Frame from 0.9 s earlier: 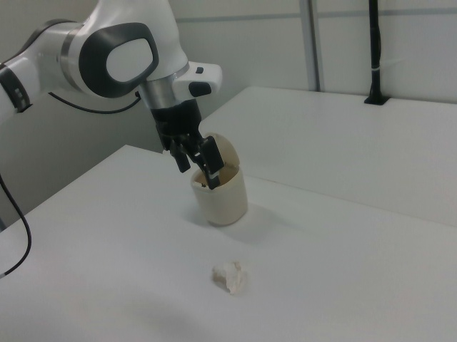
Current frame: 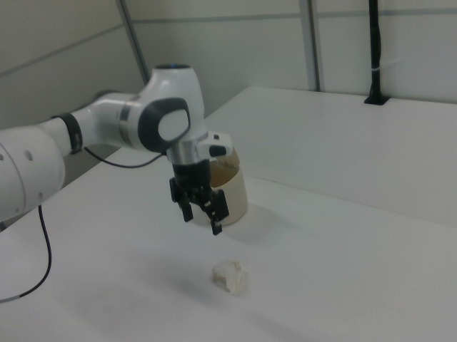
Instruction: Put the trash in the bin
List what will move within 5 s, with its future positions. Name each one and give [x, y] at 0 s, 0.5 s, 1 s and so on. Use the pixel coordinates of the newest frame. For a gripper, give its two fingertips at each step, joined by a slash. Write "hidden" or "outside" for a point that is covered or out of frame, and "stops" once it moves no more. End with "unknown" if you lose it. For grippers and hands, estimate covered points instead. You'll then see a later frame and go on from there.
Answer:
crumpled white paper: [229, 276] [229, 276] [227, 272] [223, 258] [224, 228] [225, 198] [226, 174] hidden hidden hidden hidden
gripper: [217, 232]/[191, 220] [231, 266]/[204, 255] [233, 275]/[213, 269] [227, 260]/[222, 258] [220, 202]/[217, 201] [214, 163]/[210, 162] [227, 172]/[209, 165] [226, 194]/[203, 184] [235, 198]/[212, 185] [225, 200]/[198, 187] [225, 204]/[198, 191]

